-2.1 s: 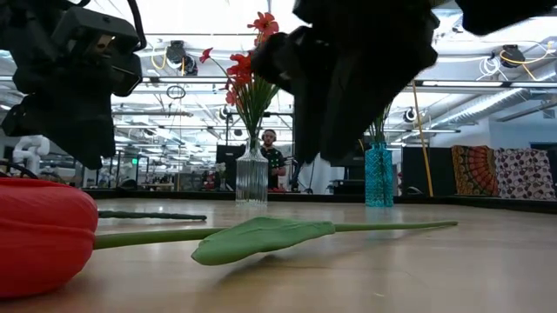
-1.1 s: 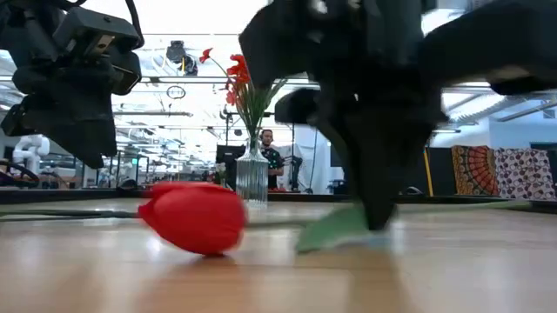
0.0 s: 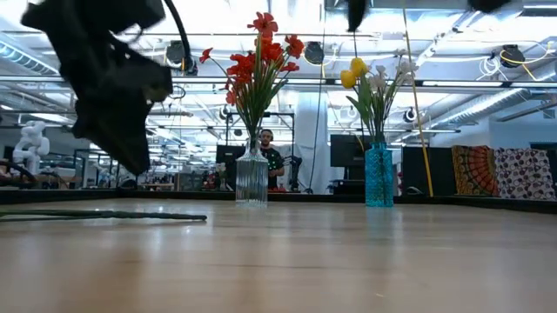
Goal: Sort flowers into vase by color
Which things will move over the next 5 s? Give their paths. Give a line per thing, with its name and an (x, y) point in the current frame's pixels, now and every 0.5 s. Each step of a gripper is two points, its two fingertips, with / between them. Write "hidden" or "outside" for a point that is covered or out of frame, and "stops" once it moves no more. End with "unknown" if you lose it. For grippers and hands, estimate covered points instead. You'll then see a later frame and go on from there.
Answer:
red tulip with green stem: hidden (214, 13) (232, 30) (235, 45) (238, 59) (235, 70) (243, 63) (244, 65) (245, 68) (246, 70) (247, 76)
robot's left gripper: (140, 174)/(147, 170) (131, 178)/(133, 179) (137, 161)/(138, 160) stops
robot's right gripper: outside outside (231, 29)/(231, 29) (235, 33)/(235, 33) (232, 51)/(232, 51) (227, 69)/(228, 69) (237, 63)/(241, 64) (239, 71)/(245, 73) (234, 75)/(247, 82) (251, 40)/(263, 50) (242, 45)/(251, 51)

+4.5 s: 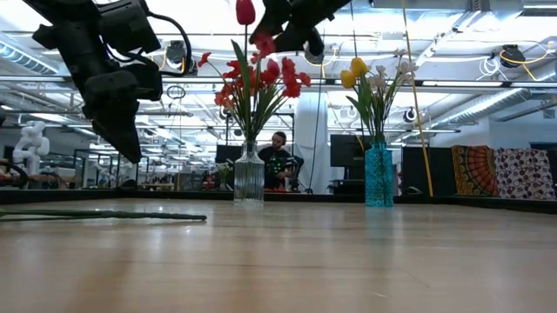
red tulip with green stem: (246, 70) (247, 76) (248, 82) (248, 89) (247, 97) stops
white flower sprig: (57, 214) (57, 214) (57, 214) (57, 214) (57, 214) (57, 214) (57, 214) (57, 214) (57, 214) (54, 214) (70, 203)
robot's left gripper: (137, 162)/(138, 158) (137, 162)/(138, 158) (136, 162)/(137, 158) (136, 162)/(137, 158) (136, 162)/(137, 158) (136, 162)/(138, 158) (135, 158)/(145, 150) (132, 149)/(147, 138) (131, 142)/(148, 130) (28, 201)/(36, 197) (4, 242)/outside
robot's right gripper: (251, 40)/(263, 50) (242, 45)/(251, 51) (246, 48)/(247, 48) (242, 69)/(243, 69) (247, 75)/(247, 75) (255, 54)/(262, 58) (316, 41)/(321, 46) (372, 73)/(374, 75) (385, 66)/(384, 68) (396, 57)/(394, 59) (402, 49)/(400, 52)

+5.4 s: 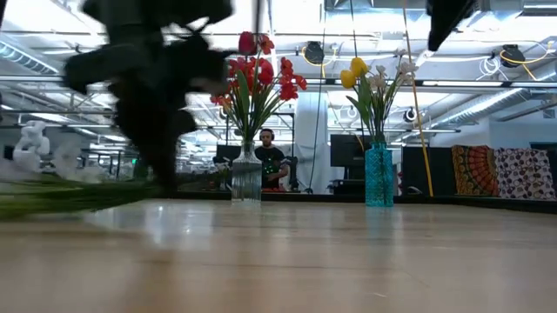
white flower sprig: (91, 190) (239, 174) (301, 176) (331, 205) (331, 205) (331, 205) (331, 205) (333, 203) (340, 197) (346, 191) (402, 142)
robot's left gripper: (166, 192)/(166, 192) (297, 156)/(297, 156) (340, 155)/(334, 159) (316, 146)/(306, 151) (240, 136)/(237, 135) (167, 120)/(168, 115) (151, 126)/(152, 119) stops
robot's right gripper: (432, 48)/(432, 52) (467, 30)/(471, 35) (470, 22)/(476, 27) (462, 23)/(469, 29) (409, 48)/(416, 52) (329, 103)/(340, 111) (339, 181)/(357, 180) (336, 218)/(353, 215) (343, 234)/(348, 233) (367, 200)/(368, 200) (454, 135)/(454, 135)

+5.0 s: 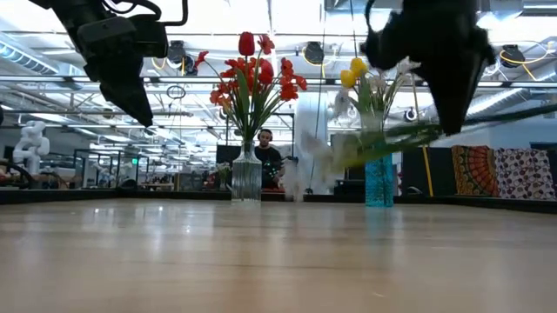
white flower sprig: (402, 142) (414, 110) (401, 99) (388, 87) (376, 82) (371, 97) stops
robot's left gripper: (150, 125)/(150, 119) (155, 127)/(157, 122) (191, 110)/(196, 102) (195, 110)/(201, 101) (195, 110)/(201, 101) (195, 110)/(201, 101) (195, 110)/(201, 101) (195, 110)/(201, 101) (195, 110)/(201, 102) (197, 108)/(202, 100) (191, 98)/(192, 89)
robot's right gripper: (454, 135)/(454, 135) (426, 125)/(426, 125) (384, 51)/(384, 51) (378, 65)/(378, 65) (372, 82)/(372, 82) (366, 108)/(366, 108) (364, 121)/(364, 121) (361, 124)/(365, 125) (377, 105)/(383, 109) (386, 97)/(386, 97) (386, 92)/(386, 92)

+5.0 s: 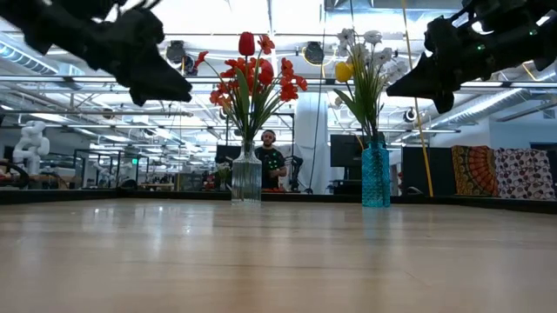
robot's left gripper: (191, 98)/(192, 89) (162, 72)/(153, 57) (144, 65)/(131, 47) (145, 80)/(133, 68) (146, 84)/(135, 72) stops
robot's right gripper: (386, 92)/(386, 92) (386, 92)/(386, 92) (383, 101)/(383, 101) (353, 100)/(353, 100) (357, 106)/(357, 106) (394, 88)/(394, 88) (432, 71)/(432, 71) (440, 86)/(440, 86) (440, 75)/(440, 75) (440, 89)/(440, 89) (440, 89)/(440, 89)

